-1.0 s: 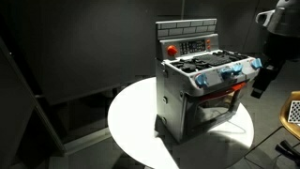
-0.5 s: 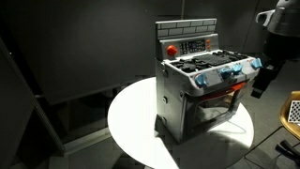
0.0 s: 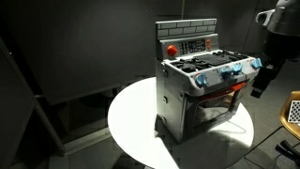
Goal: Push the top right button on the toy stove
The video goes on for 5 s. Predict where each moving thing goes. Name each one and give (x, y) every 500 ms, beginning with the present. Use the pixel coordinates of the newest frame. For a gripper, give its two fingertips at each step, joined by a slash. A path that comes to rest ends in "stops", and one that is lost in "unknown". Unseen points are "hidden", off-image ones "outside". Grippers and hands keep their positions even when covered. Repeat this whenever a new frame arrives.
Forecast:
black robot gripper: (255, 96)/(262, 89) (247, 77)/(260, 70) (239, 51)/(256, 46) (231, 41)/(251, 38) (221, 42)/(241, 41) (215, 42)/(234, 41) (211, 42)/(230, 41) (208, 43)/(227, 41) (216, 45)/(235, 43) (225, 48)/(243, 45) (233, 51)/(252, 47)

